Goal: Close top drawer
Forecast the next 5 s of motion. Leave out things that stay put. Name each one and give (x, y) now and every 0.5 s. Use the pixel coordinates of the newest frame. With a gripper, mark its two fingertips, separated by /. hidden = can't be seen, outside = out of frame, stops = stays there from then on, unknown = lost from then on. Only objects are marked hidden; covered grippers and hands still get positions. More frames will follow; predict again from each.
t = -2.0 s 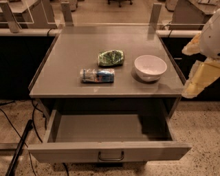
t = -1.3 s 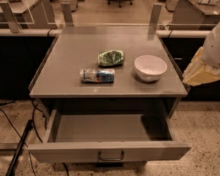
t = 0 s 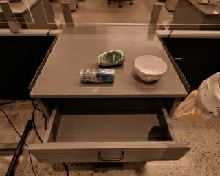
white gripper with yellow fingers: (177, 117)/(175, 113) (180, 131)/(180, 125) (183, 146)/(183, 141) (184, 157)/(184, 152) (181, 164)/(181, 160) (176, 168)/(176, 164) (172, 167)/(172, 163) (172, 168)/(172, 164) (167, 166)/(167, 163) (161, 163)/(162, 160) (156, 160)/(156, 156)

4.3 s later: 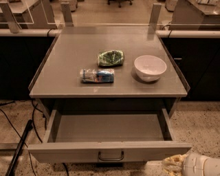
gray drawer with metal handle: (110, 133) (110, 133) (110, 133) (110, 131) (110, 127) (110, 122) (109, 117) (109, 112) (109, 109) (109, 106) (109, 106)
white gripper with yellow fingers: (163, 165)/(164, 161) (157, 161)/(158, 158) (153, 158)/(154, 155) (149, 155)/(150, 151) (145, 150)/(146, 146) (141, 144)/(142, 140) (136, 137)/(137, 133) (132, 132)/(133, 128) (129, 128)/(130, 124) (127, 125)/(128, 122) (129, 127)/(130, 124)

